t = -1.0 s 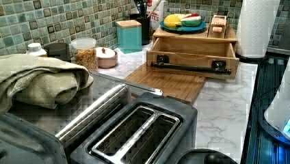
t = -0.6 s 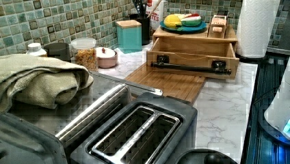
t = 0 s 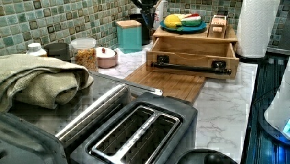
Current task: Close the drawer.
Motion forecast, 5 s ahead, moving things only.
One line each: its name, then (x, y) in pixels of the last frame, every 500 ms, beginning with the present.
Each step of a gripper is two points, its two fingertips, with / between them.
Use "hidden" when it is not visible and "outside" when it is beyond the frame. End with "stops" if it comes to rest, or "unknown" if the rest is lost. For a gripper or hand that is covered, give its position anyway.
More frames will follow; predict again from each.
wooden drawer with black handle: (193, 56) (193, 56) (193, 56) (193, 56) (193, 56) (193, 56) (193, 55) (194, 52) (194, 48) (194, 43) (194, 43)
black robot gripper: (151, 30)/(149, 29) (155, 35)/(153, 34) (158, 47)/(156, 45) (166, 60)/(164, 58) (174, 73)/(173, 71) (182, 80)/(180, 78) (187, 82)/(185, 80) (188, 77)/(186, 75) (189, 68)/(187, 67) (189, 60)/(187, 59) (189, 57)/(188, 56)

